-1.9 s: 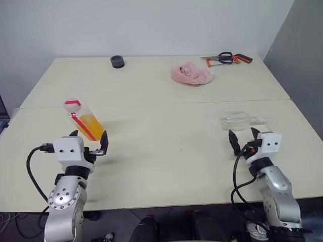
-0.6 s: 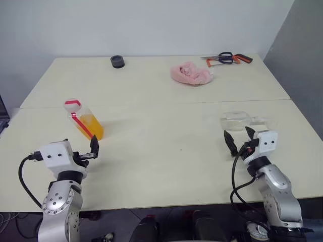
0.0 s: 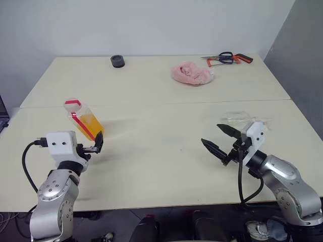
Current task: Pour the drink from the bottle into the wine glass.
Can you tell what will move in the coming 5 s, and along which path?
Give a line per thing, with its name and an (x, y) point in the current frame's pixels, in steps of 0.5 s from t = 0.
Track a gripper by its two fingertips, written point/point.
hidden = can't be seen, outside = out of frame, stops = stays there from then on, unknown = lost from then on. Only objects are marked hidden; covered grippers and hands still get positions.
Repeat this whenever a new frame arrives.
clear bottle of orange drink: (86, 122) (86, 122) (86, 122) (86, 122) (86, 122) (87, 121) (95, 118) (125, 116) (156, 119) (175, 124) (182, 125)
white bottle cap with red stripe: (72, 105) (72, 105) (72, 105) (72, 105) (72, 105) (74, 104) (84, 101) (116, 99) (152, 101) (173, 106) (181, 108)
left gripper: (72, 133)/(101, 131) (73, 129)/(100, 128) (67, 125)/(94, 124) (63, 117)/(90, 116) (64, 112)/(92, 112) (70, 111)/(93, 112) (81, 108)/(101, 110) (116, 106)/(131, 110) (153, 108)/(163, 115) (175, 112)/(182, 122) (184, 114)/(189, 124)
right gripper: (201, 139)/(217, 125) (201, 151)/(210, 132) (192, 139)/(201, 119) (186, 135)/(195, 115) (183, 133)/(192, 112) (182, 131)/(192, 111) (185, 129)/(197, 110) (197, 132)/(211, 114) (198, 126)/(214, 111) (191, 119)/(207, 104) (183, 118)/(198, 102)

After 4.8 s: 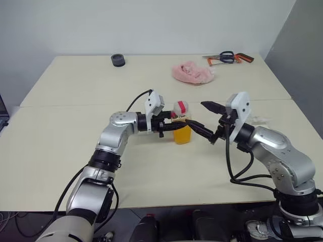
clear bottle of orange drink: (182, 125) (183, 125) (184, 125) (185, 124) (187, 124) (189, 123) (189, 123) (189, 123) (189, 123) (191, 124) (192, 122)
white bottle cap with red stripe: (181, 107) (183, 108) (185, 109) (185, 109) (186, 110) (188, 108) (188, 107) (188, 108) (188, 108) (190, 110) (192, 108)
left gripper: (183, 113)/(189, 124) (185, 114)/(190, 125) (186, 115)/(191, 126) (187, 115)/(192, 126) (188, 115)/(193, 127) (190, 114)/(195, 124) (191, 113)/(196, 124) (191, 113)/(196, 124) (191, 114)/(196, 124) (193, 116)/(197, 127) (194, 114)/(198, 125)
right gripper: (185, 119)/(200, 102) (181, 115)/(193, 102) (177, 110)/(186, 101) (180, 110)/(189, 97) (183, 110)/(193, 92) (181, 106)/(200, 92) (175, 106)/(197, 94) (177, 106)/(193, 96) (179, 106)/(189, 98) (182, 111)/(189, 101) (192, 107)/(201, 96)

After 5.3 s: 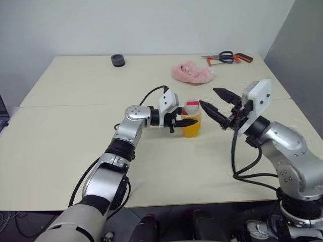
left gripper: (193, 111)/(198, 121) (194, 110)/(199, 120) (194, 110)/(199, 120) (191, 112)/(196, 123) (190, 114)/(194, 126) stops
right gripper: (199, 100)/(212, 89) (182, 107)/(202, 96) (179, 106)/(200, 95) (178, 109)/(191, 98) (178, 112)/(184, 101) (180, 114)/(192, 97) (174, 111)/(190, 95) (176, 111)/(193, 95) (179, 111)/(196, 95) (182, 112)/(200, 96) (188, 115)/(206, 99)

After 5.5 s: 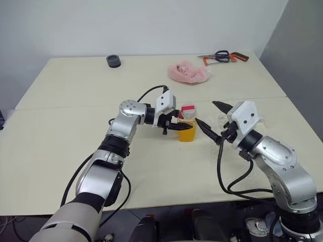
clear bottle of orange drink: (187, 125) (186, 124) (186, 124) (186, 124) (186, 124) (186, 124) (186, 124) (186, 124) (185, 124) (185, 125) (163, 113)
white bottle cap with red stripe: (188, 110) (188, 110) (186, 109) (186, 109) (186, 109) (186, 109) (186, 108) (190, 107) (236, 126) (250, 147) hidden
left gripper: (189, 115)/(193, 127) (189, 115)/(193, 126) (188, 114)/(192, 125) (188, 114)/(192, 125) (188, 115)/(192, 126) (188, 115)/(192, 126) (188, 115)/(192, 127) (188, 115)/(192, 127) (187, 115)/(191, 127) (187, 116)/(191, 127) (161, 105)/(169, 113)
right gripper: (195, 118)/(212, 102) (191, 125)/(206, 108) (191, 128)/(206, 111) (187, 124)/(201, 107) (181, 118)/(194, 101) (178, 115)/(189, 100) (178, 112)/(186, 101) (182, 109)/(191, 100) (228, 127)/(238, 121) (242, 146)/(255, 142) (213, 139)/(228, 130)

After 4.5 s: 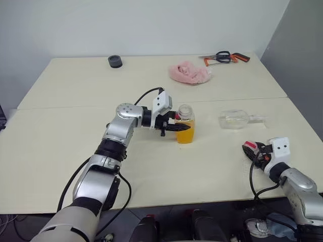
clear bottle of orange drink: (185, 125) (164, 114) (138, 101) (114, 91) (105, 93) (98, 95) (97, 96) (98, 96) (99, 96) (104, 95) (109, 94)
clear wine glass: (243, 119) (243, 119) (243, 119) (241, 118) (237, 117) (236, 116) (237, 116) (238, 116) (239, 117) (242, 118) (245, 120)
left gripper: (187, 116)/(191, 127) (163, 106)/(170, 114) (132, 94)/(144, 99) (103, 84)/(120, 86) (93, 86)/(110, 87) (85, 88)/(102, 88) (80, 93)/(103, 94) (80, 96)/(105, 96) (83, 105)/(107, 106) (91, 125)/(115, 128) (150, 109)/(164, 124)
right gripper: (242, 145)/(254, 142) (215, 140)/(230, 130) (181, 131)/(195, 117) (152, 126)/(165, 106) (143, 126)/(154, 104) (139, 125)/(151, 103) (140, 125)/(152, 104) (140, 127)/(152, 105) (146, 131)/(157, 110) (165, 135)/(177, 115) (222, 129)/(239, 110)

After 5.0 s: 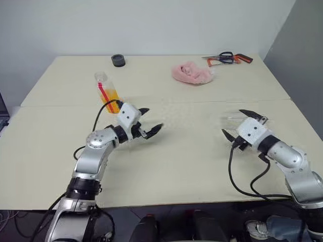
clear bottle of orange drink: (109, 94) (106, 94) (106, 94) (106, 94) (105, 94) (101, 95) (99, 96) (98, 96) (99, 96) (103, 95) (106, 94)
white bottle cap with red stripe: hidden (251, 146) (251, 146) (252, 146) (249, 145) (247, 144) (245, 143) (245, 143) (245, 143) (248, 145) (251, 146)
clear wine glass: (245, 120) (244, 119) (244, 119) (245, 119) (199, 96) (176, 99) (173, 102) (173, 102) (173, 102) (177, 102) (180, 103)
left gripper: (150, 109)/(164, 124) (175, 115)/(181, 136) (176, 117)/(181, 139) (173, 120)/(179, 141) (149, 123)/(159, 140) (133, 117)/(146, 132) (129, 108)/(143, 124) (129, 99)/(143, 117) (120, 101)/(137, 115) (93, 116)/(114, 122) (88, 107)/(110, 111)
right gripper: (222, 129)/(239, 110) (254, 123)/(267, 104) (252, 126)/(258, 104) (253, 122)/(255, 114) (200, 104)/(205, 101) (173, 109)/(180, 108) (165, 115)/(176, 111) (160, 119)/(177, 110) (172, 127)/(186, 115) (169, 143)/(181, 126) (165, 143)/(176, 126)

